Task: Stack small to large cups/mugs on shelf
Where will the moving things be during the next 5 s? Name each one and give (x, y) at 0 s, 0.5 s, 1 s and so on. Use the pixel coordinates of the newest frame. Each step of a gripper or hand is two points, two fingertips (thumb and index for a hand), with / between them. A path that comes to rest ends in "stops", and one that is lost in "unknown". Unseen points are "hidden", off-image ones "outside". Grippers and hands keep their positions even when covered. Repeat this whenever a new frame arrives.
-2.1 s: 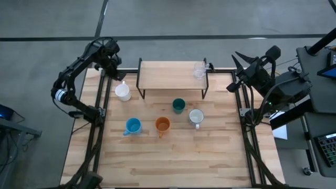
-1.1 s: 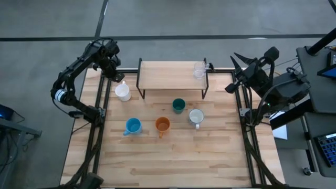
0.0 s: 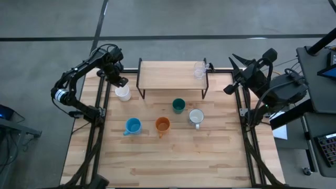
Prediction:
white mug: (123, 92) (123, 92) (123, 92) (123, 92) (124, 92) (124, 93) (124, 93) (122, 89) (122, 83) (125, 72) (131, 64)
robot's left gripper: (119, 84)/(120, 85) (119, 85)/(122, 86) (118, 83)/(121, 84) (119, 86)/(121, 87) (120, 87)/(121, 88) (121, 88)/(121, 88) (120, 89)/(120, 89) (118, 85)/(118, 85) (116, 77)/(116, 77) (118, 69)/(118, 69) (122, 59)/(122, 59)

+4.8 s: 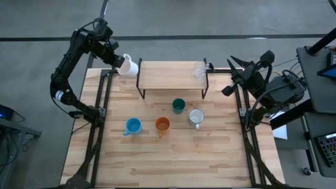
white mug: (127, 66) (138, 62) (148, 61) (159, 63) (168, 66) (171, 69) (169, 71) (168, 74) stops
robot's left gripper: (120, 63)/(120, 63) (128, 57)/(128, 57) (141, 56)/(141, 56) (152, 61)/(152, 61) (161, 59)/(161, 59) (164, 68)/(164, 68) (160, 69)/(160, 69) (162, 68)/(162, 68) (161, 69)/(161, 69) (163, 67)/(164, 69) (165, 61)/(167, 64)

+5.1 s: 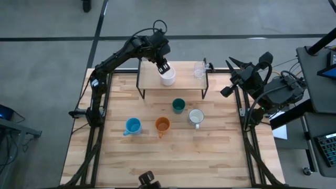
robot's left gripper: (163, 57)/(165, 61) (138, 41)/(141, 43) (130, 64)/(130, 65) (131, 83)/(131, 83) (136, 91)/(136, 91) (142, 97)/(142, 97) (146, 96)/(146, 96) (155, 99)/(155, 100) (140, 97)/(140, 98) (134, 108)/(134, 108) (131, 111)/(131, 111)
robot's right gripper: (227, 60)/(229, 58) (226, 61)/(229, 59) (227, 65)/(229, 63) (221, 70)/(224, 69) (220, 71)/(222, 69) (211, 78)/(213, 77) (216, 71)/(217, 69) (220, 64)/(221, 62) (208, 80)/(209, 78) (205, 91)/(207, 90) (206, 96)/(208, 95)

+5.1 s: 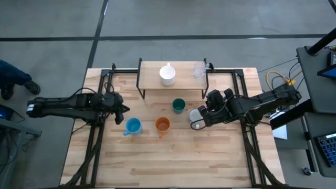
robot's left gripper: (130, 109)/(131, 109) (126, 100)/(126, 100) (123, 95)/(123, 95) (125, 100)/(125, 100) stops
robot's right gripper: (206, 96)/(208, 95) (209, 98)/(211, 97) (183, 111)/(184, 110) (178, 124)/(179, 122) (171, 132)/(171, 127) (173, 137)/(171, 134) (169, 133)/(167, 131) (169, 129)/(167, 126) (168, 131)/(166, 128) (166, 129)/(166, 129) (162, 119)/(162, 119)

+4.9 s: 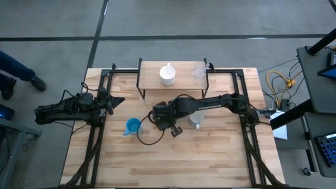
human hand: outside outside (15, 50)/(23, 53) (6, 92)/(13, 94) (6, 145)/(15, 142) outside outside outside outside outside outside
robot's left gripper: (126, 99)/(126, 99) (126, 99)/(126, 99) (126, 99)/(126, 99) (126, 99)/(126, 99) (126, 99)/(126, 99) (126, 100)/(126, 100) (126, 100)/(126, 100) (126, 100)/(126, 100) (126, 100)/(126, 100) (126, 100)/(126, 100) (126, 107)/(126, 107)
robot's right gripper: (164, 123)/(164, 123) (169, 100)/(169, 100) (179, 91)/(179, 91) (181, 87)/(181, 86) (182, 83)/(182, 83) (184, 80)/(184, 80) (181, 78)/(181, 78) (179, 77)/(179, 77) (180, 80)/(179, 77) (181, 71)/(181, 67) (185, 75)/(185, 70)

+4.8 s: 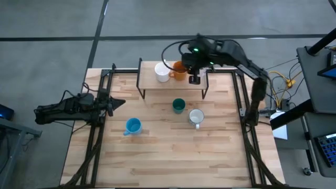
robot's left gripper: (126, 101)/(126, 101) (124, 121)/(124, 121) (123, 122)/(123, 122) (127, 125)/(127, 126) (129, 118)/(130, 120) (133, 119)/(134, 122) (133, 118)/(135, 121) (133, 117)/(134, 120) (131, 117)/(133, 120) (131, 117)/(133, 120) (134, 119)/(135, 121)
robot's right gripper: (184, 70)/(184, 66) (194, 80)/(195, 74) (203, 81)/(203, 75) (211, 76)/(212, 70) (214, 77)/(215, 71) (216, 78)/(216, 72) (216, 79)/(216, 73) stops

